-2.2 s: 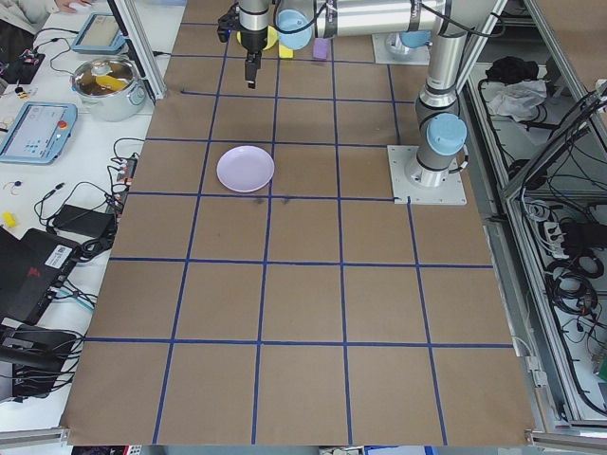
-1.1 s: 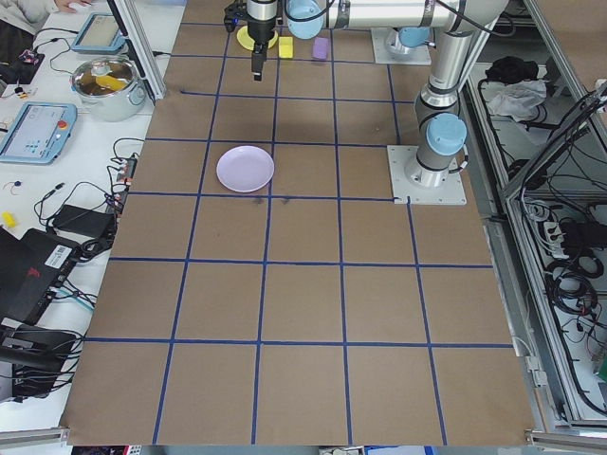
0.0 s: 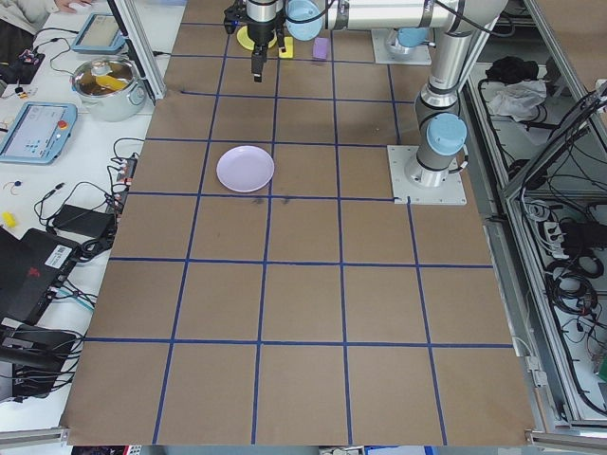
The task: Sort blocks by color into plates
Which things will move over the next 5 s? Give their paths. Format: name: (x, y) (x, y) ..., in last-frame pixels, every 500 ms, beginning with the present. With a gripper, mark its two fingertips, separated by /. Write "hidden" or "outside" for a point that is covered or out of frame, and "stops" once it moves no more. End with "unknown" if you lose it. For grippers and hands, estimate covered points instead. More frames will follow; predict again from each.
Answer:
yellow block: (285, 47) hidden hidden hidden hidden (255, 36) stops
purple block: (321, 48) (321, 48) (321, 48) (321, 48) (321, 48) (321, 48) (321, 48) (321, 48) (317, 56) (307, 78) (297, 99)
right gripper: (283, 52)/(284, 43) outside outside outside outside outside outside outside (315, 62)/(315, 52) (304, 83)/(307, 73) (293, 105)/(299, 94)

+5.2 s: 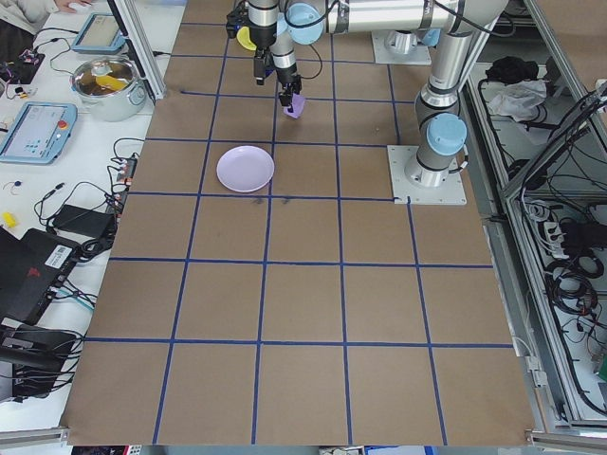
purple block: (294, 106) (294, 108) (293, 111) (293, 112) (293, 112) (293, 112) (293, 112) (293, 112) (293, 112) (293, 112) (281, 106)
left gripper: (260, 84)/(262, 77) (261, 85)/(263, 77) (263, 85)/(265, 78) (278, 91)/(277, 84) (291, 99)/(287, 93) (292, 106)/(288, 99) (294, 113)/(288, 105) (294, 117)/(288, 108) (294, 119)/(288, 111) (296, 119)/(288, 112) (285, 112)/(276, 105)

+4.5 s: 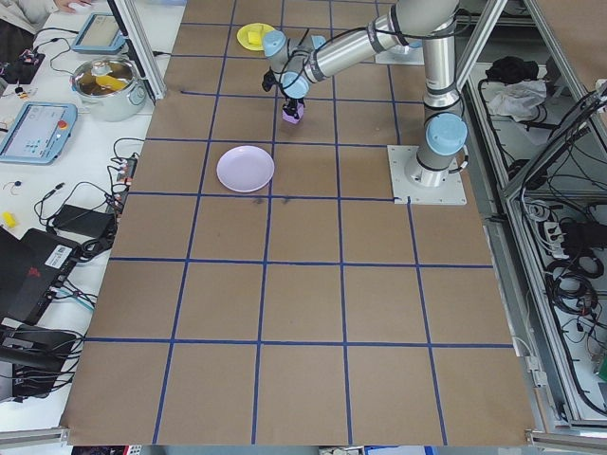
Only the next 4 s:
purple block: (293, 112) (279, 106) (263, 109) (247, 131) (250, 146) (253, 160) stops
left gripper: (296, 118)/(288, 112) (283, 111)/(275, 104) (268, 113)/(258, 106) (252, 136)/(242, 129) (249, 152)/(241, 144) (247, 164)/(242, 155) (255, 137)/(252, 129) (263, 111)/(262, 103) (269, 88)/(270, 81)

